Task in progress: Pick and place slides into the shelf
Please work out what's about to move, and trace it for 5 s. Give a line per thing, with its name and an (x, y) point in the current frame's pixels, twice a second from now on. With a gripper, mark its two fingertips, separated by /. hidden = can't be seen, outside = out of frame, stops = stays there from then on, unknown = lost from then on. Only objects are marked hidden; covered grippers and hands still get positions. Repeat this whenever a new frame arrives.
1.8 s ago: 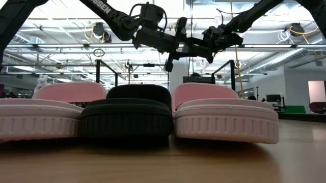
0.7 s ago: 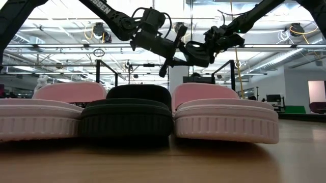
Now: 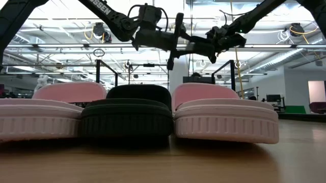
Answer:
black slide sandal: (200, 48) (200, 59) (198, 58) (199, 71) (201, 75) (201, 79) (201, 83) (200, 87) (198, 88) (197, 90) hidden
robot's left gripper: (202, 49)/(203, 41) (203, 52)/(206, 34) (193, 62)/(199, 44) (188, 57)/(195, 39) stops
robot's right gripper: (198, 51)/(198, 52) (198, 51)/(198, 51) (195, 53)/(195, 54) (194, 65)/(194, 65) (195, 68)/(195, 69) (195, 72)/(195, 72) (195, 82)/(195, 82) (195, 84)/(195, 85) (193, 83)/(193, 84) (192, 92)/(192, 92) (196, 93)/(196, 94)

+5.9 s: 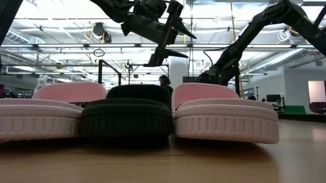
robot's left gripper: (188, 56)/(195, 38) (188, 56)/(195, 38) (188, 57)/(195, 39) (187, 59)/(195, 42) (187, 60)/(195, 44) (187, 58)/(195, 46) (202, 67)/(210, 61) (194, 76)/(203, 75) (198, 78)/(208, 77) (191, 76)/(201, 77) (157, 60)/(165, 63)
robot's right gripper: (201, 101)/(201, 101) (203, 100)/(203, 100) (204, 98)/(204, 99) (204, 93)/(205, 96) (203, 87)/(205, 91) (200, 58)/(201, 61) (202, 32)/(204, 36) (201, 29)/(202, 33) (201, 29)/(202, 33) (202, 30)/(203, 35) (200, 20)/(198, 26)

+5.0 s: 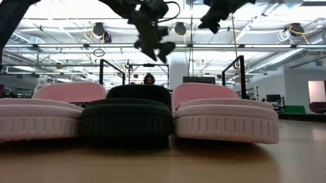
robot's left gripper: (157, 60)/(165, 63) (138, 46)/(147, 46) stops
robot's right gripper: (200, 20)/(198, 26) (201, 52)/(200, 50) (206, 71)/(203, 69) (205, 79)/(203, 77) (205, 86)/(202, 83) (206, 91)/(203, 88) (204, 92)/(202, 88) (201, 91)/(200, 89) (202, 91)/(200, 88) (203, 91)/(200, 86) (205, 93)/(202, 87)

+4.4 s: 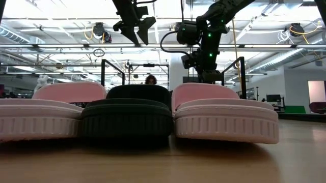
robot's right gripper: (203, 91)/(200, 86) (203, 91)/(201, 86) (206, 95)/(203, 89) (205, 94)/(202, 89) (211, 100)/(208, 94) (210, 99)/(206, 93) (206, 97)/(203, 90) (203, 96)/(202, 93) (203, 94)/(203, 94) (204, 91)/(204, 91) (204, 82)/(204, 82)

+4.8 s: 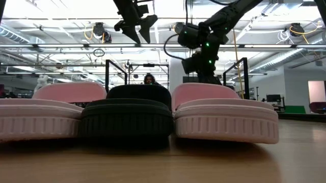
black slide sandal: (218, 93) (218, 88) (219, 86) (218, 87) (221, 92) (224, 96) (225, 97) (225, 98) (227, 98) (229, 97) (231, 97)
robot's right gripper: (201, 85)/(201, 85) (205, 83)/(205, 83) (206, 85)/(206, 85) (208, 86)/(208, 86) (210, 90)/(210, 90) (212, 95)/(212, 95) (210, 98)/(210, 96) (211, 99)/(208, 93) (213, 98)/(210, 93) (210, 95)/(208, 90) (217, 96)/(215, 91)

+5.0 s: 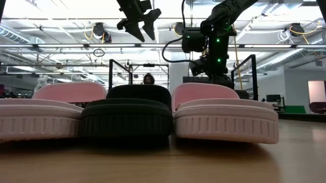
black slide sandal: (231, 97) (235, 96) (231, 91) (239, 93) (241, 95) (242, 96) (242, 96) (242, 93) (237, 87) (239, 88) (241, 89)
black metal-frame shelf: (182, 90) (186, 90) (187, 90) (191, 90) (191, 90) (191, 90) (191, 90) (191, 90) (194, 90) stops
robot's right gripper: (217, 96)/(215, 91) (221, 95)/(220, 91) (219, 88)/(218, 86) (224, 89)/(224, 88) (223, 91)/(222, 87) (222, 91)/(219, 86) (225, 96)/(221, 90) (224, 94)/(224, 94) (224, 87)/(224, 87) (232, 84)/(232, 84) (234, 87)/(234, 87)

